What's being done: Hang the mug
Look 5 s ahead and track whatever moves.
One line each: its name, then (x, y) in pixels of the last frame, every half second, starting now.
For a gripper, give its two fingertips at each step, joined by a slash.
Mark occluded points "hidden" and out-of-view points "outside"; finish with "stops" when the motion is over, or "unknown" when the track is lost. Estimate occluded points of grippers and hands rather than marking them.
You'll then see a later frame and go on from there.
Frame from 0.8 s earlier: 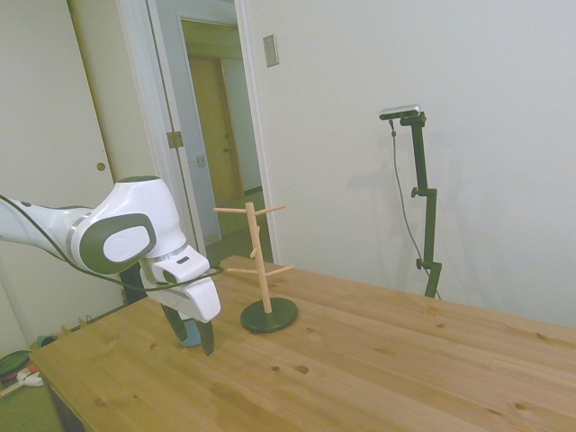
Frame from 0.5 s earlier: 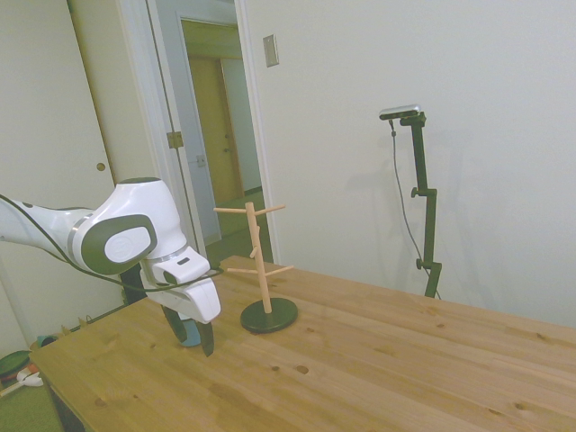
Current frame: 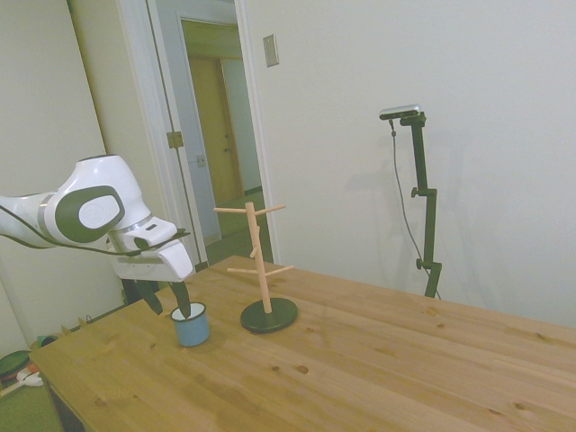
blue mug: (190, 325) (190, 325) (190, 325) (190, 325) (190, 325) (190, 324) (192, 320) (199, 304) (204, 295) (209, 286) (214, 284)
gripper: (186, 311)/(160, 309) (185, 307)/(160, 310) (182, 310)/(157, 315) (184, 313)/(160, 318) (184, 319)/(164, 323) (183, 324)/(172, 326) (182, 327)/(181, 327) (191, 305)/(191, 305) (195, 291)/(195, 291) (202, 286)/(202, 286) (206, 288)/(206, 288)

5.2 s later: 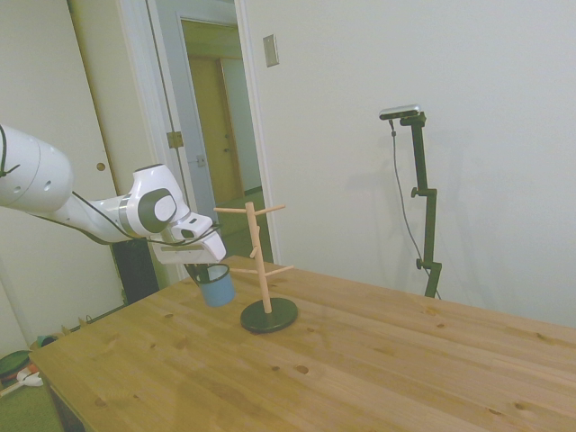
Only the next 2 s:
blue mug: (215, 285) (217, 282) (224, 282) (229, 284) (232, 285)
gripper: (206, 288)/(206, 288) (207, 285)/(207, 285) (215, 284)/(215, 284) (220, 287)/(220, 287) (224, 287)/(224, 287)

